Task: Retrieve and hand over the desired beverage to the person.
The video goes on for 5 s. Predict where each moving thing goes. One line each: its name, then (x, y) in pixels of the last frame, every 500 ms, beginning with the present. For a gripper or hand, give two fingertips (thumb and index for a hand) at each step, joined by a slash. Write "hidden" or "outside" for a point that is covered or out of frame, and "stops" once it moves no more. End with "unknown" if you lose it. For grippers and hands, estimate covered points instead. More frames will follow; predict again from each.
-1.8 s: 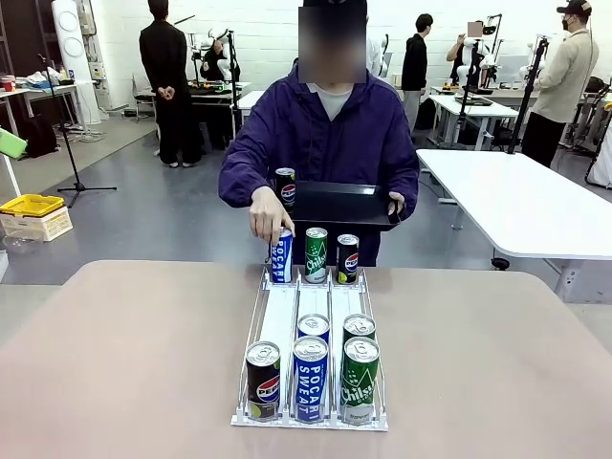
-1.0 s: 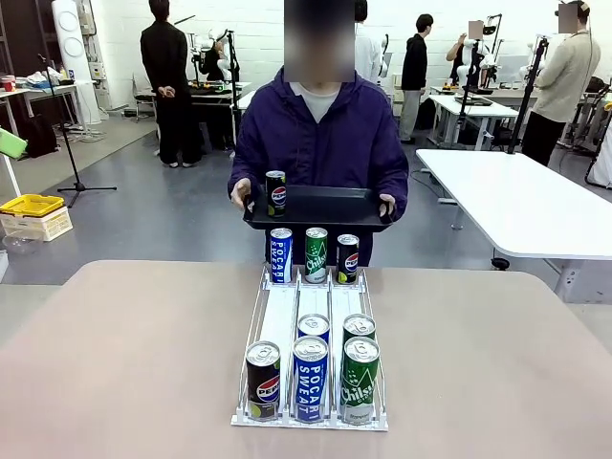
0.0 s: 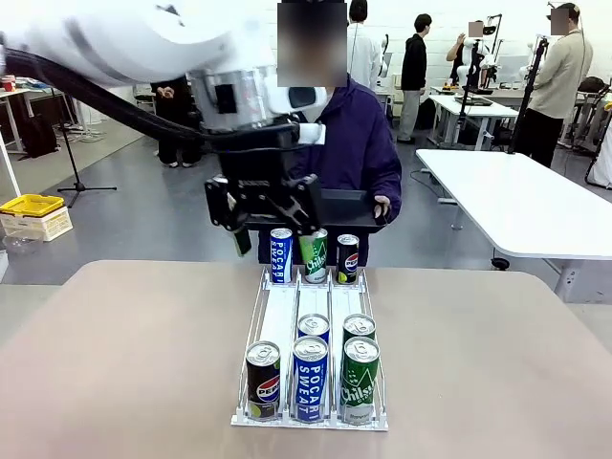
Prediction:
black serving tray: (312, 210) (319, 207) (323, 203) stops
human hand on the right: (375, 197)/(376, 217) (382, 192)/(382, 212) (385, 189)/(386, 209) stops
robot's left gripper: (306, 261)/(249, 255) (329, 274)/(269, 272) (328, 273)/(268, 271) (341, 294)/(285, 294) (337, 322)/(283, 322) (336, 341)/(280, 337) (336, 345)/(280, 340) (335, 352)/(278, 348) (335, 360)/(277, 355) (313, 364)/(298, 363) (317, 364)/(295, 362)

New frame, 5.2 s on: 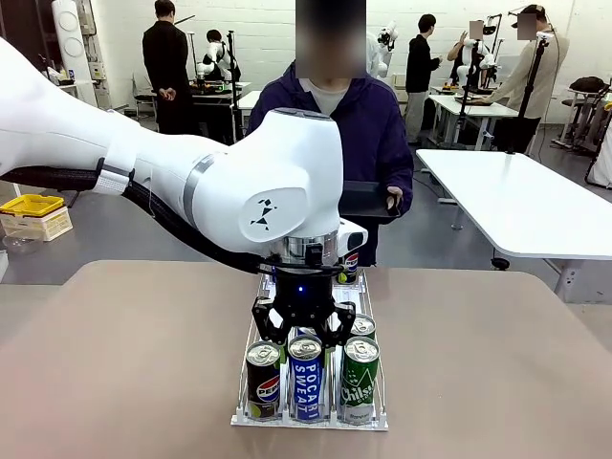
blue Pocari Sweat can: (306, 378) (306, 293) (314, 225) (319, 224) (319, 224) (320, 219) (326, 196) (328, 186) (324, 196) (321, 206) (318, 211)
blue Pocari Sweat can: (313, 354) (311, 381) stops
black serving tray: (326, 203) (325, 201) (322, 195) (315, 196) (308, 218) (305, 237) stops
black Pepsi can: hidden hidden (279, 177) (268, 177) (253, 197) (247, 216) (249, 215) stops
human hand on the left: outside (254, 183)/(247, 197) (251, 179)/(246, 195) (238, 179)/(231, 196) (219, 199)/(209, 214) (210, 217)/(201, 229) (211, 216)/(203, 229) (211, 215)/(205, 228) stops
human hand on the right: (388, 187)/(389, 208) (387, 186)/(388, 206) (389, 179)/(388, 200) (392, 178)/(391, 201) (398, 201)/(397, 226) (398, 219)/(397, 245) (400, 216)/(399, 244) stops
robot's left gripper: (324, 362)/(289, 359) (326, 268)/(284, 267) (335, 194)/(291, 194) (341, 193)/(298, 193) (341, 193)/(298, 193) (341, 193)/(298, 193) (344, 182)/(303, 183) (340, 154)/(308, 156) (336, 177)/(308, 178) (335, 186)/(307, 188) (341, 187)/(300, 189)

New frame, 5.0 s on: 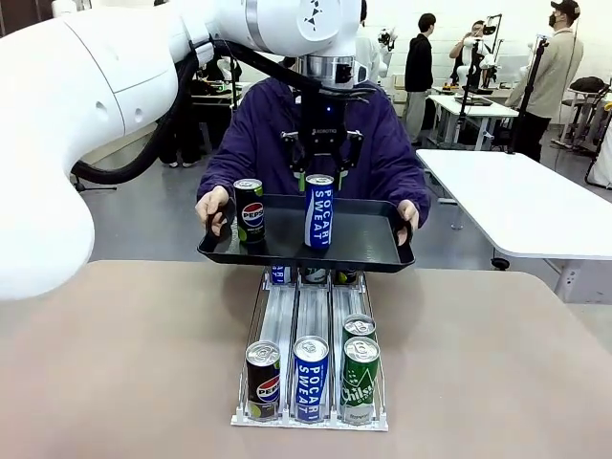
blue Pocari Sweat can: (318, 211) (321, 214) (321, 200) (322, 174) (323, 174) (325, 179) (350, 174) (400, 168) (443, 161) (477, 166) (507, 182)
black serving tray: (307, 234) (309, 236) (310, 222) (312, 193) (313, 192) (316, 195) (343, 191) (392, 183) (431, 180) (471, 186) (507, 200)
black Pepsi can: (250, 211) (252, 213) (256, 200) (265, 174) (272, 173) (275, 178) (301, 176) (362, 174) (432, 174) (490, 179) (524, 197)
human hand on the left: (212, 210)/(206, 225) (215, 212)/(208, 226) (221, 199)/(213, 213) (233, 174)/(227, 190) (243, 174)/(237, 189) (246, 178)/(241, 193) (272, 177)/(269, 193) (334, 180)/(337, 194) (413, 186)/(417, 198) (486, 196)/(485, 206) (529, 216)/(529, 226)
human hand on the right: (404, 214)/(401, 244) (407, 218)/(402, 247) (404, 204)/(400, 231) (392, 178)/(390, 201) (386, 179)/(384, 200) (382, 181)/(383, 203) (397, 175)/(402, 196) (415, 166)/(427, 185) outside (448, 164)/(439, 170) (473, 178)/(466, 184)
robot's left gripper: (341, 187)/(300, 189) (342, 184)/(296, 185) (349, 171)/(300, 172) (322, 89)/(265, 85) (252, 79)/(201, 84) (182, 184)/(132, 184) (188, 186)/(138, 187) (188, 186)/(138, 187) (156, 175)/(120, 176) (54, 135)/(52, 145) (39, 136)/(42, 150)

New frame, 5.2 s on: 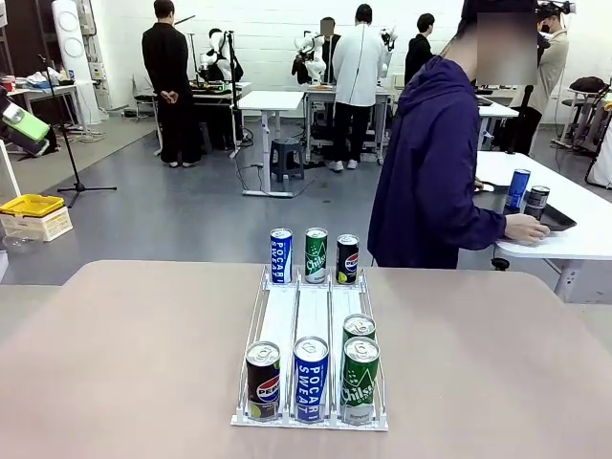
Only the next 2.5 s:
blue Pocari Sweat can: (517, 189) (525, 190) (532, 190) stops
black serving tray: (519, 208) (526, 208) (531, 209) stops
black Pepsi can: (535, 205) (543, 206) (550, 207) stops
human hand on the left: (544, 226)/(546, 235) (552, 228)/(554, 238) (558, 229)/(560, 241) stops
human hand on the right: (483, 185)/(476, 190) (490, 185)/(483, 191) (496, 186)/(489, 191) outside outside outside

